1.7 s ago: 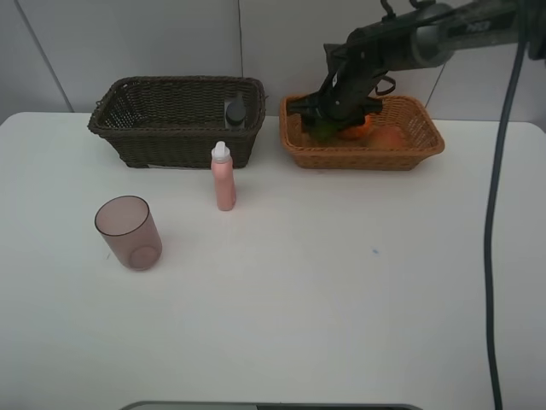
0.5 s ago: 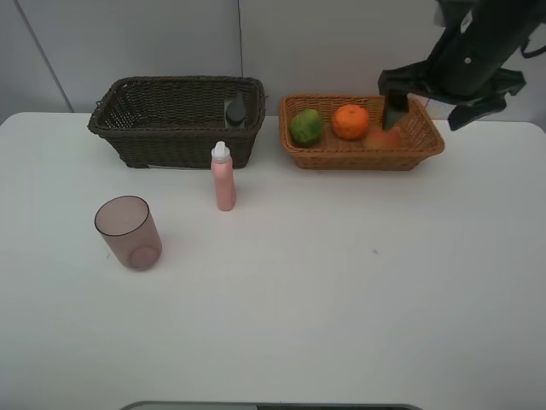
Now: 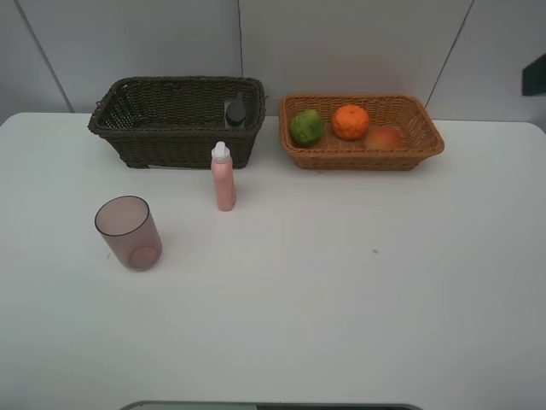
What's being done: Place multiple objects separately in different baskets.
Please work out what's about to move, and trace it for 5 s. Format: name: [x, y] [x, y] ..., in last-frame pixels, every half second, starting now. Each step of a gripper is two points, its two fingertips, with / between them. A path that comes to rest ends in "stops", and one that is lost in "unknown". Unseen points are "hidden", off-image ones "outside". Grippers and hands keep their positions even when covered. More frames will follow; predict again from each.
left gripper: outside outside outside outside outside outside outside outside outside [12, 183]/[34, 192] [55, 201]/[106, 216]

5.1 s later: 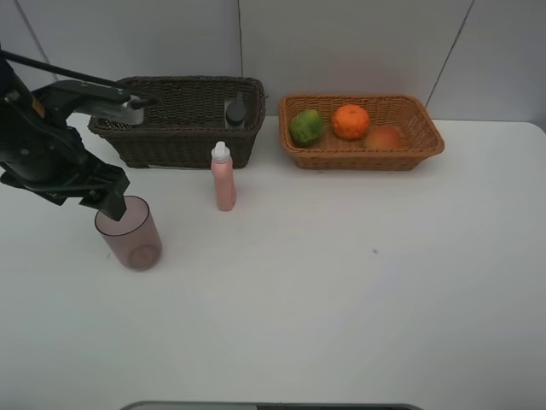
translucent pink cup: [129, 232] [129, 232] [129, 232] [133, 233] [125, 235] [125, 232] [117, 173] [109, 113] [108, 71] [127, 87] [147, 103]
left gripper: [61, 204]/[118, 220] [75, 216]/[124, 227] [88, 227]/[131, 234] [95, 236]/[132, 238] [112, 240]/[124, 243] [111, 238]/[123, 240] [102, 176]/[114, 176] [93, 114]/[105, 113] [91, 70]/[103, 68] [112, 86]/[124, 84] [133, 102]/[145, 101]

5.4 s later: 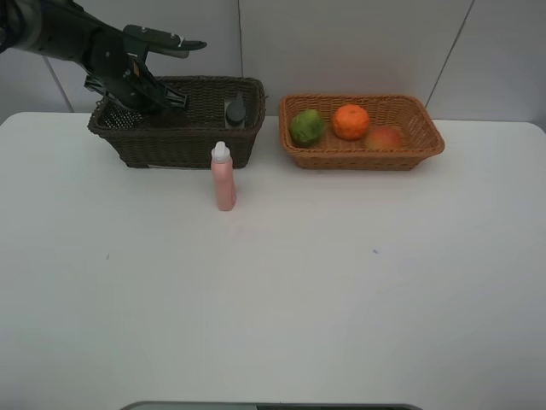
translucent pink cup: [162, 116] [168, 117] [183, 119] [195, 122] [195, 122] [195, 122] hidden hidden hidden hidden hidden
left gripper: [150, 114]/[161, 114] [137, 110]/[169, 111] [122, 88]/[171, 91] [128, 81]/[184, 80] [163, 113]/[221, 108] [187, 142]/[248, 139] [191, 161]/[246, 159] [200, 169]/[241, 169] [206, 176]/[236, 178] stops

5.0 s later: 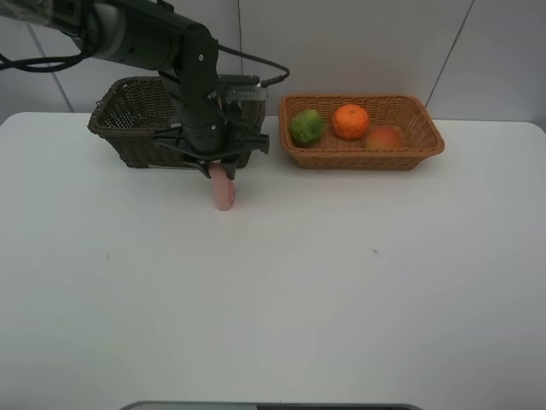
pink bottle with white cap: [221, 177] [191, 138] [153, 91] [123, 65] [134, 84] [141, 97] [149, 111] stops
left gripper: [210, 178]/[232, 179] [179, 136]/[204, 138] [139, 85]/[166, 87] [108, 62]/[134, 63] [121, 83]/[145, 84] [129, 97]/[152, 97] [136, 110]/[158, 110] [116, 86]/[154, 88] [80, 70]/[129, 73] [20, 77]/[69, 78] outside

